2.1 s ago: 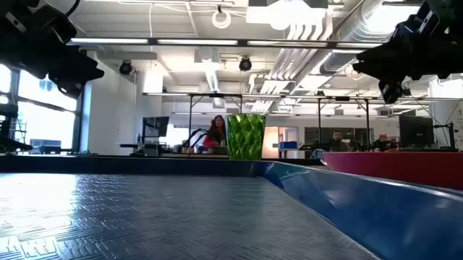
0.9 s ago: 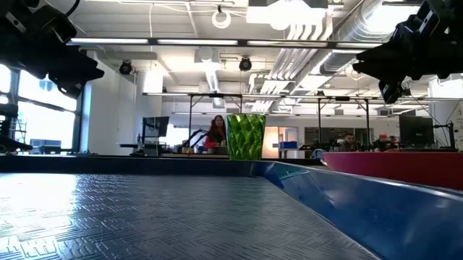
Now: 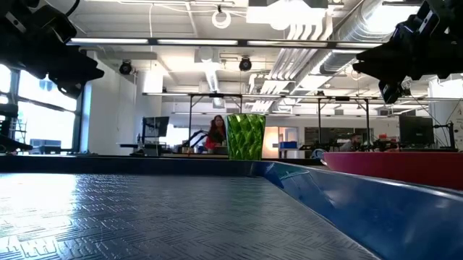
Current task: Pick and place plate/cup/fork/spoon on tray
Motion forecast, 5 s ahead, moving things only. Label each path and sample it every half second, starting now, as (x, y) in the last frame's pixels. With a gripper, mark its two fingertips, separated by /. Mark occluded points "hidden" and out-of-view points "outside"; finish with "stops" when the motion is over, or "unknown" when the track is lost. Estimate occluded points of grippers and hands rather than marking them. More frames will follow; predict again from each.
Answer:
robot's left gripper: (104, 75)/(98, 67) (104, 75)/(98, 67) (104, 75)/(99, 67) (104, 75)/(99, 67) (105, 75)/(101, 66) (118, 18)/(114, 7) outside outside (157, 4)/(162, 1) (159, 61)/(164, 59) (149, 94)/(160, 92)
robot's right gripper: (356, 59)/(353, 67) (356, 59)/(353, 67) (356, 59)/(353, 67) (356, 59)/(353, 67) (354, 60)/(352, 68) (354, 51)/(351, 59) (353, 37)/(351, 45) (356, 27)/(353, 35) stops

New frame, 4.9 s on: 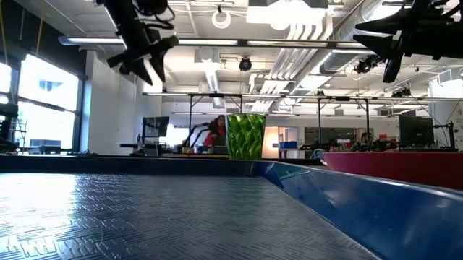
fork with wooden handle: hidden hidden hidden hidden hidden hidden (132, 147) (140, 106) (109, 76) (75, 67) (43, 63)
robot's left gripper: (153, 86)/(163, 83) (146, 120)/(157, 120) (135, 145)/(146, 147) (131, 155)/(141, 158) (128, 163)/(137, 166) (130, 165)/(132, 165) (137, 151)/(139, 151) (150, 107)/(152, 106) (122, 77)/(125, 76) (71, 66)/(75, 66) (28, 52)/(34, 52)

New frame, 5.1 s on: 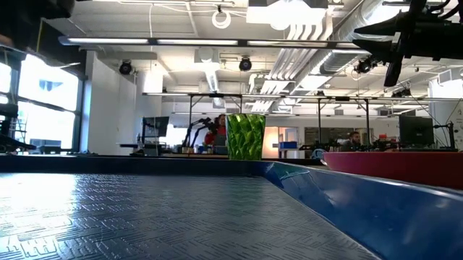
fork with wooden handle: (36, 62) (11, 72) hidden hidden hidden hidden hidden hidden hidden hidden hidden
robot's left gripper: (10, 49)/(17, 49) outside outside outside outside outside outside outside outside outside outside

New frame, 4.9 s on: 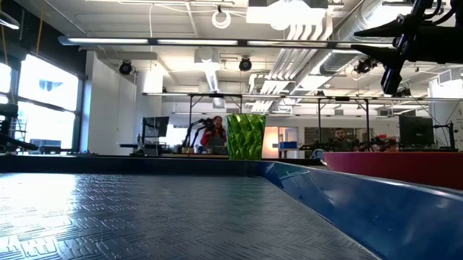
robot's left gripper: outside outside outside (85, 38)/(93, 31) (119, 48)/(125, 44) (130, 60)/(136, 58) (133, 65)/(139, 64) (132, 63)/(136, 62) (130, 62)/(133, 62) stops
robot's right gripper: (354, 36)/(351, 45) (354, 36)/(351, 45) (361, 7)/(357, 18) outside (346, 9)/(347, 16) (313, 19)/(315, 25) (274, 36)/(280, 44) (258, 70)/(267, 78) (253, 104)/(264, 110) (253, 123)/(265, 128) (261, 129)/(262, 129)

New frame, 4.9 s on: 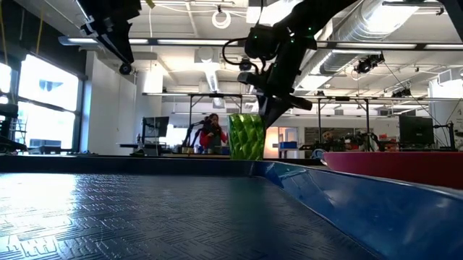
green textured cup: (247, 138) (232, 120) (216, 59) (225, 49) (222, 87) (219, 118) (218, 122) stops
robot's left gripper: (130, 63)/(133, 63) (130, 63)/(132, 63) (130, 64)/(132, 64) (126, 65)/(130, 63) (124, 65)/(128, 62) (124, 65)/(128, 62) (122, 66)/(126, 63) (122, 66)/(126, 63) (122, 66)/(126, 63) (123, 66)/(125, 63) (117, 59)/(114, 54)
robot's right gripper: (259, 128)/(263, 129) (248, 110)/(248, 110) (230, 47)/(230, 47) (241, 47)/(241, 47) (235, 84)/(235, 84) (233, 98)/(233, 98) (233, 104)/(234, 104) (231, 102)/(238, 105) (218, 63)/(227, 69) (199, 40)/(205, 45) (209, 36)/(215, 41)

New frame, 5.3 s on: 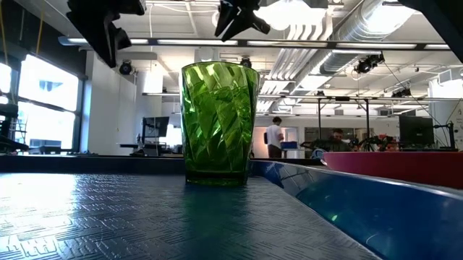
green textured cup: (218, 123) (218, 123) (218, 123) (218, 123) (218, 123) (225, 126) (232, 130) (234, 133) (236, 134) stops
blue plastic tray: (217, 209) (217, 209) (217, 209) (217, 209) (217, 209) (191, 197) (166, 186) (151, 177) (146, 173) (143, 171) (140, 168)
fork with wooden handle: hidden hidden hidden hidden hidden hidden (42, 163) (53, 162) (71, 161) (82, 160) (90, 159)
robot's left gripper: (115, 67)/(111, 63) (121, 97)/(116, 94) (122, 132)/(116, 131) (115, 164)/(108, 164) (128, 170)/(123, 170) (149, 168)/(146, 169) (162, 166)/(161, 166) (171, 163)/(170, 164) (177, 161)/(177, 162) (182, 157)/(182, 158) (184, 153)/(185, 154)
robot's right gripper: (216, 35)/(221, 40) (221, 38)/(226, 42) (233, 32)/(238, 36) stops

